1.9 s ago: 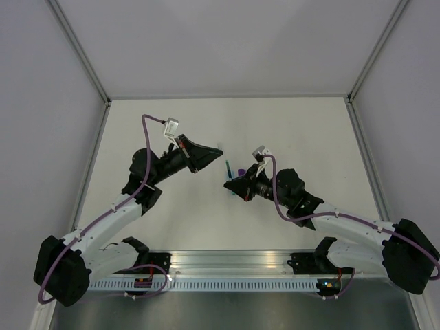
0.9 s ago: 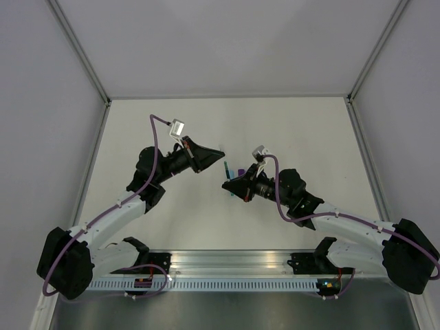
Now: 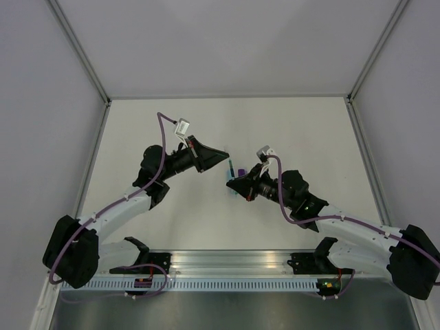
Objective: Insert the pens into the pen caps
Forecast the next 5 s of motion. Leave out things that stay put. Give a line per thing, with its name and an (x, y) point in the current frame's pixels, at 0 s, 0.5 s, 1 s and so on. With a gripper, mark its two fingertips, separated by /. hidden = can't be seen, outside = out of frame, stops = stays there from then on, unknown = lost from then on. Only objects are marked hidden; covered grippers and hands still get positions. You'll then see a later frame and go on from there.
green pen: (233, 177) (236, 177) (236, 176) (235, 177) (233, 178) (231, 182) (229, 178) (225, 172) (221, 166) (219, 162) (220, 161)
clear pen cap: (227, 152) (232, 156) (233, 156) (231, 157) (229, 158) (227, 162) (222, 159) (217, 152) (216, 146) (219, 142) (224, 141)
robot's left gripper: (228, 154)/(228, 154) (234, 158)/(234, 158) (236, 163)/(238, 166) (233, 160)/(237, 165) (233, 156)/(237, 161) (233, 164)/(233, 164) (228, 160)/(228, 160) (224, 152)/(224, 152) (224, 148)/(224, 148) (226, 148)/(226, 148) (226, 155)/(226, 155)
robot's right gripper: (228, 181)/(228, 181) (231, 181)/(231, 181) (232, 180)/(232, 180) (228, 183)/(228, 183) (228, 184)/(228, 184) (227, 189)/(227, 189) (226, 183)/(226, 183) (222, 175)/(222, 175) (222, 170)/(222, 170) (213, 167)/(213, 167) (213, 164)/(213, 164)

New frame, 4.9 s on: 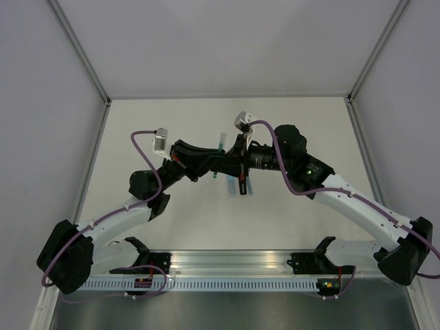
green pen: (219, 160) (224, 163) (229, 166) (224, 175) (223, 181) (222, 180) (221, 176) (222, 173) (234, 177) (258, 183) (264, 183)
clear pen cap: (223, 140) (229, 144) (234, 148) (227, 156) hidden (209, 162) (209, 160) (210, 159) (226, 162) (250, 166) hidden
robot's left gripper: (226, 153)/(226, 153) (225, 159)/(226, 167) (226, 164)/(230, 176) (225, 150)/(233, 163) (230, 160)/(230, 160) (218, 160)/(218, 160) (216, 156)/(216, 156) (215, 150)/(215, 150) (223, 163)/(227, 169) (213, 158)/(227, 165) (197, 164)/(214, 169)
robot's right gripper: (213, 163)/(213, 163) (221, 163)/(221, 163) (223, 173)/(223, 173) (217, 184)/(217, 184) (216, 188)/(216, 188) (222, 184)/(222, 184) (217, 180)/(217, 180) (220, 170)/(220, 170) (231, 172)/(231, 172) (259, 184)/(259, 184) (265, 183)/(265, 183)

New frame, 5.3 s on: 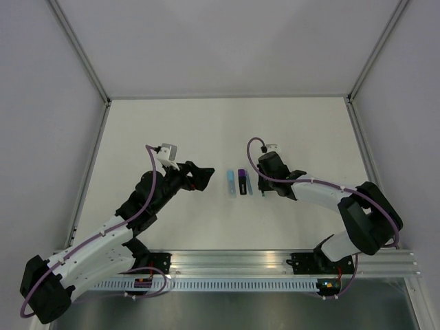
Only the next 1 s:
green pen: (261, 181) (252, 187) (252, 187)
robot's right gripper: (260, 183)/(262, 183) (252, 167)/(265, 167) (263, 159)/(284, 159)

